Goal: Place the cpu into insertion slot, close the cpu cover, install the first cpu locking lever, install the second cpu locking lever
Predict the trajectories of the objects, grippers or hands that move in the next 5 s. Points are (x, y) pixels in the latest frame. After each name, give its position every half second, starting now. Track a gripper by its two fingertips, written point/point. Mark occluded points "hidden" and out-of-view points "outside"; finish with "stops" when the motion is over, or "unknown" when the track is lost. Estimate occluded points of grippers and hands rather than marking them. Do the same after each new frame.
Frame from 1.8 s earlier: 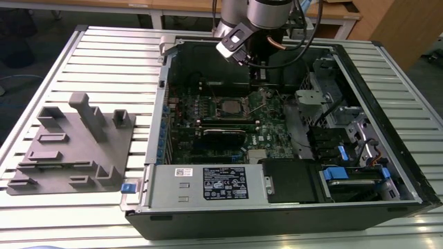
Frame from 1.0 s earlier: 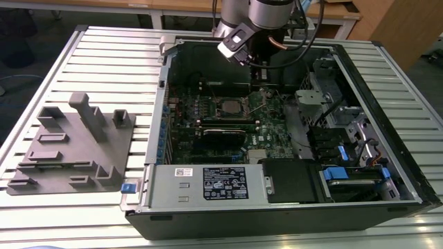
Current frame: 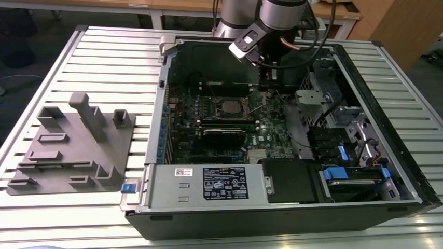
gripper: (263, 95)/(263, 95) (267, 95)/(267, 95) (271, 95)/(271, 95) stops

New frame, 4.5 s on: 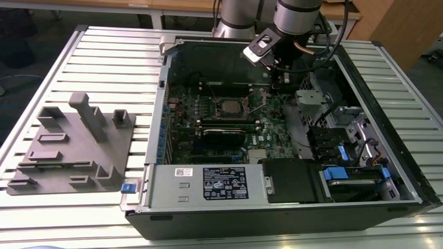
gripper: (273, 97)/(273, 97) (273, 97)/(273, 97) (272, 98)/(272, 98) (272, 99)/(272, 99) (272, 101)/(272, 101) (272, 101)/(271, 101) (271, 101)/(271, 101) (268, 101)/(268, 101) (267, 101)/(267, 101) stops

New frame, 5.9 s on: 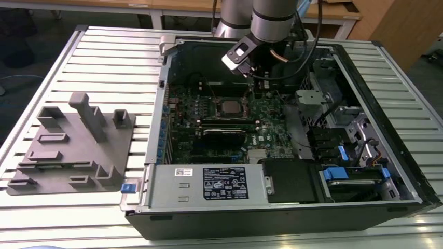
gripper: (257, 102)/(257, 101) (254, 102)/(254, 101) (254, 102)/(254, 102) (254, 102)/(254, 102) (252, 102)/(252, 102) (251, 102)/(251, 102) (251, 102)/(250, 102) (247, 102)/(247, 102) stops

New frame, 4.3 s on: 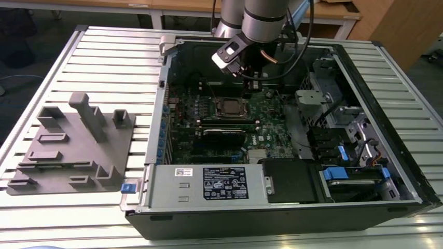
gripper: (247, 102)/(247, 102) (246, 102)/(246, 102) (243, 103)/(243, 102) (241, 105)/(241, 105) (237, 106)/(237, 106) (235, 108)/(235, 107) stops

